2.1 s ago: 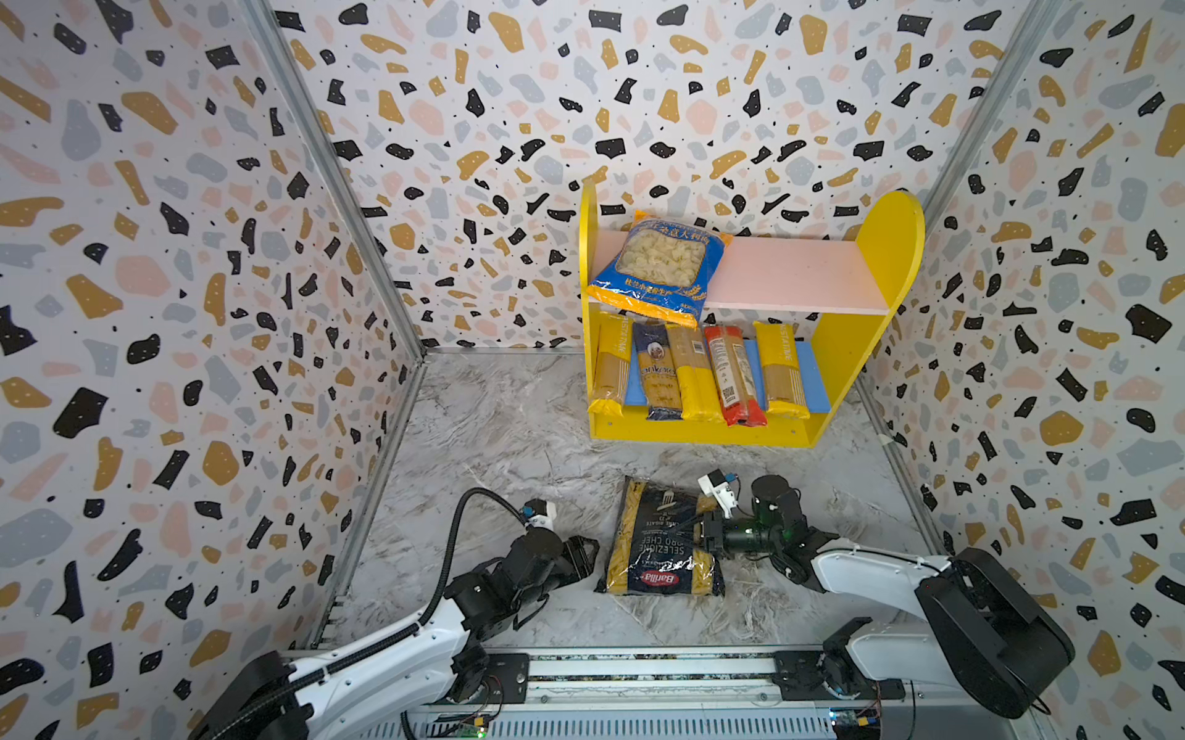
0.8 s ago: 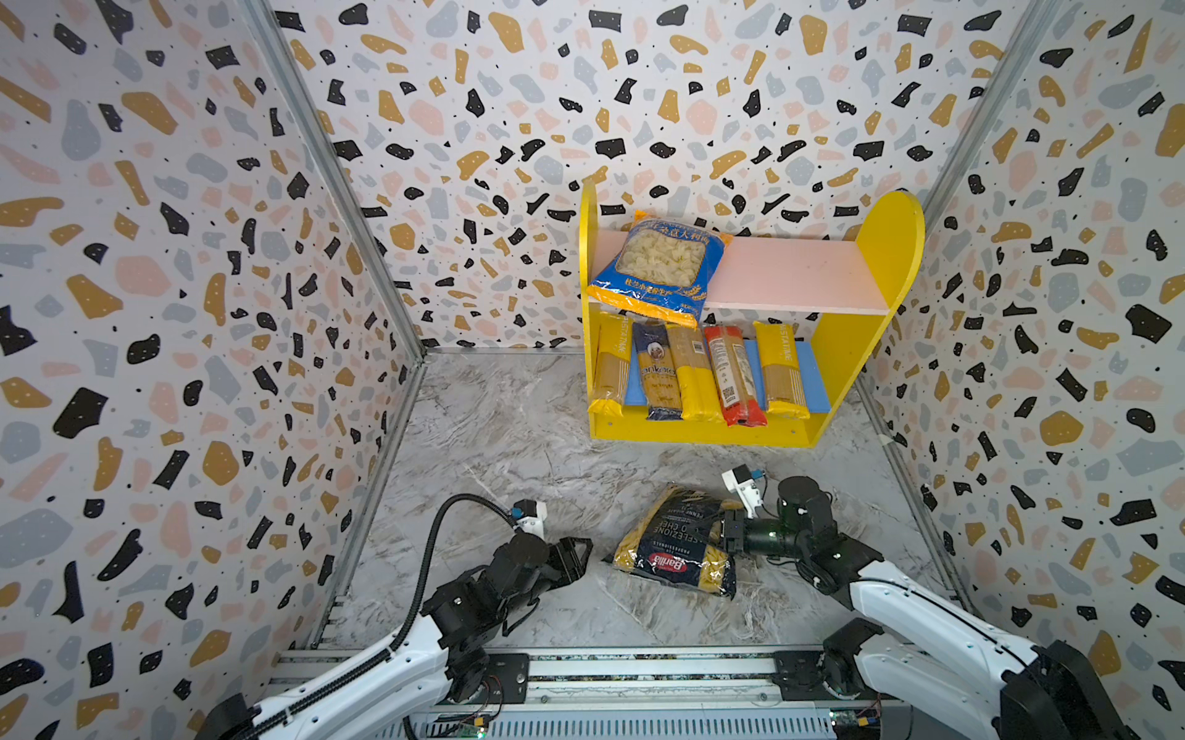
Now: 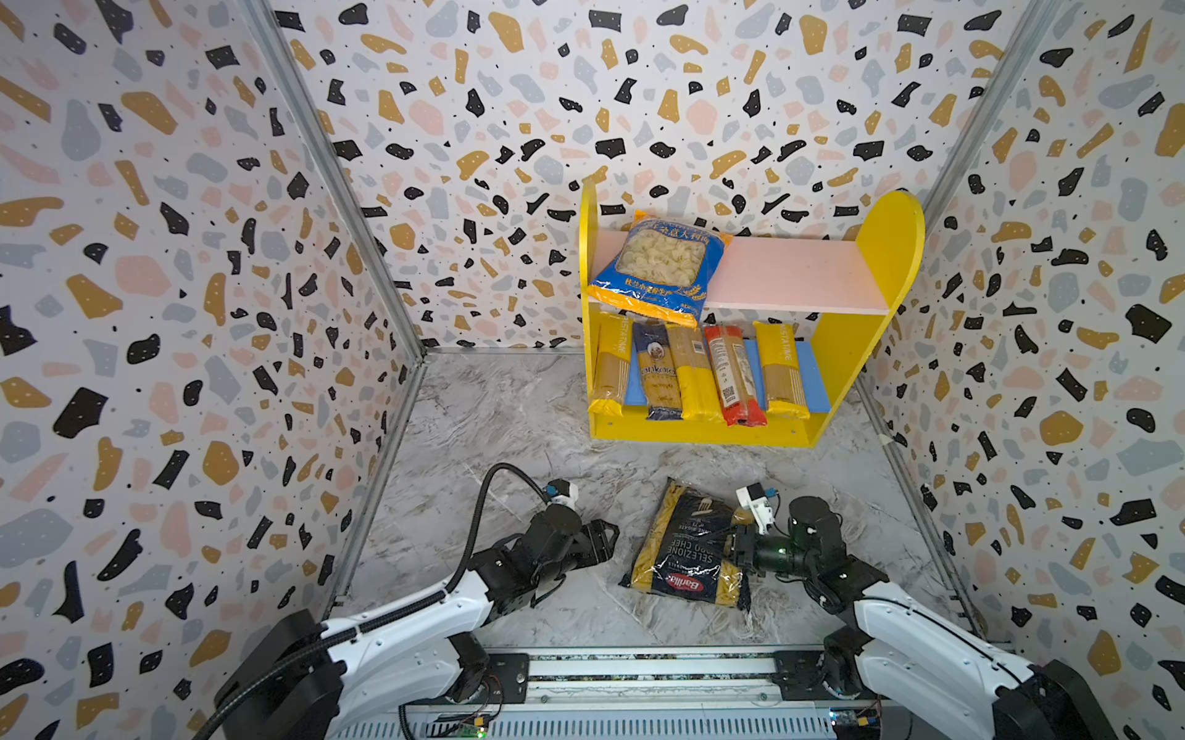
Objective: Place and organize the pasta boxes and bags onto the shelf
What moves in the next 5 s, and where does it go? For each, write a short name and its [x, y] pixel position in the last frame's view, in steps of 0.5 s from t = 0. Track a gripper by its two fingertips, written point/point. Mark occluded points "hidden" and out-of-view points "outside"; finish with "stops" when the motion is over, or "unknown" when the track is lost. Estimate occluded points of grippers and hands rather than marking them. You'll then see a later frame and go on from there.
dark blue Barilla pasta bag: [691, 546] [698, 540] [704, 535] [705, 532] [705, 531] [702, 533] [697, 532] [696, 521] [705, 520] [726, 481] [744, 422]
robot's left gripper: [589, 537]/[618, 531] [619, 534]/[649, 530] [652, 525]/[683, 525] [667, 534]/[690, 534] [666, 541]/[686, 542] [665, 545]/[684, 546] [647, 547]/[672, 551] [603, 533]/[631, 534] [574, 528]/[615, 531] stops
robot's right gripper: [700, 541]/[706, 546] [712, 529]/[716, 540] [722, 518]/[726, 532] [718, 517]/[723, 532] [715, 515]/[718, 525] [709, 515]/[710, 519] [705, 511]/[706, 515] [708, 503]/[707, 508] [723, 497]/[722, 500] [737, 470]/[736, 474] [763, 412]/[761, 416]

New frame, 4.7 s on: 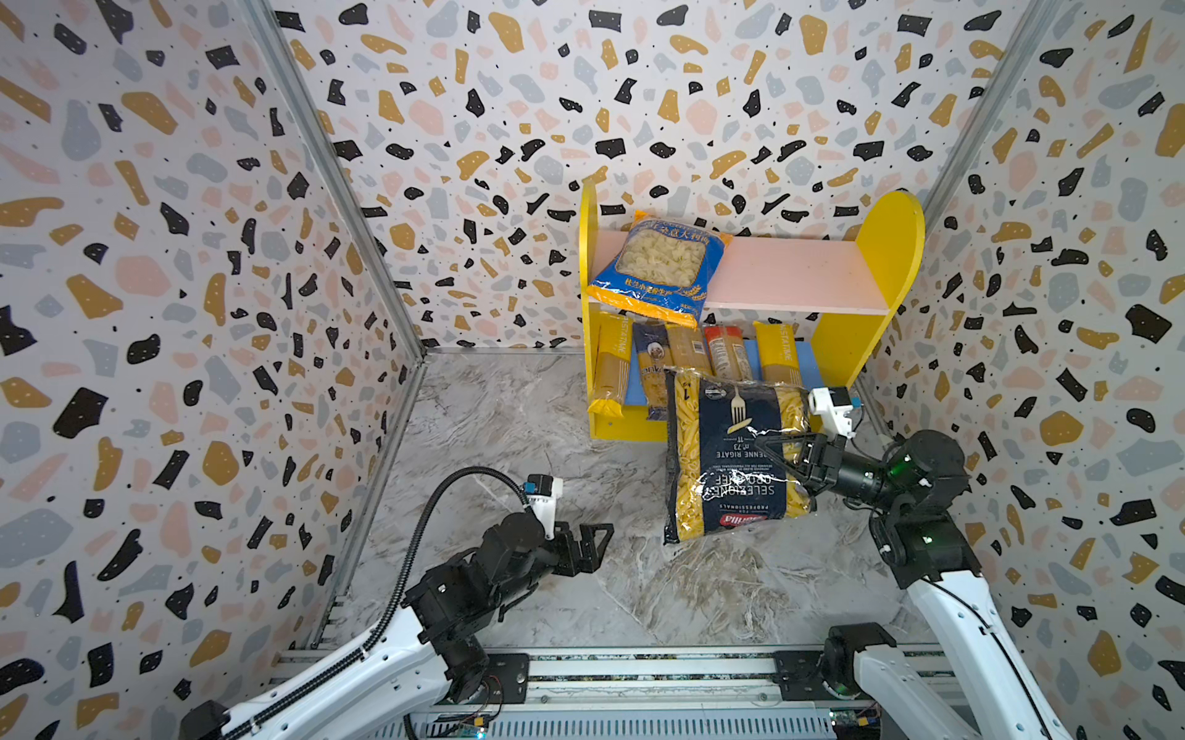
dark blue Barilla pasta bag: [737, 455] [750, 399] [778, 333] [804, 236] [790, 247] [788, 255] [785, 265] stops
robot's left gripper: [569, 525]/[611, 528] [570, 519]/[613, 524] [573, 511]/[616, 519] [582, 500]/[626, 512] [585, 500]/[630, 514] [585, 499]/[630, 514] [589, 499]/[633, 514] [590, 499]/[634, 514] [600, 503]/[643, 518] [593, 497]/[638, 511] [592, 492]/[637, 505]
robot's right gripper: [755, 441]/[753, 445] [776, 381]/[773, 385] [802, 309]/[798, 315] [833, 209]/[829, 215] [816, 219]/[814, 226] [822, 225]/[819, 239] [834, 222]/[836, 254] [838, 215]/[841, 248] [838, 253]/[857, 279] [838, 293]/[859, 304] [811, 294]/[825, 297]

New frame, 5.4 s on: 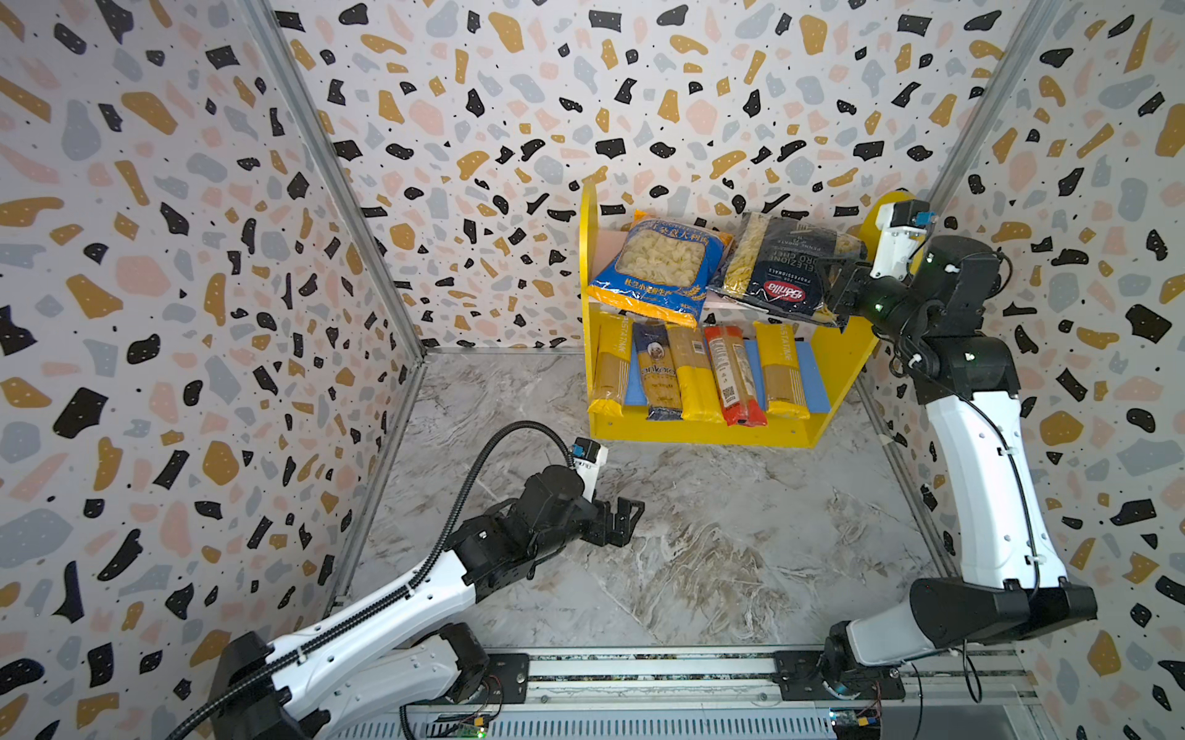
robot's left gripper: [597, 493]/[643, 507] [596, 490]/[642, 505] [571, 480]/[620, 490] [499, 479]/[553, 470] [500, 492]/[553, 483] [476, 475]/[530, 462] [421, 500]/[470, 473] [429, 479]/[478, 459] [429, 474]/[478, 454] [442, 463]/[492, 450] [445, 462]/[494, 450]
robot's right gripper: [818, 262]/[835, 264] [813, 263]/[834, 267] [817, 271]/[872, 276] [795, 433]/[843, 441] [779, 466]/[826, 475] [760, 472]/[809, 471] [776, 465]/[826, 468] [778, 459]/[826, 461] [770, 457]/[816, 454] stops

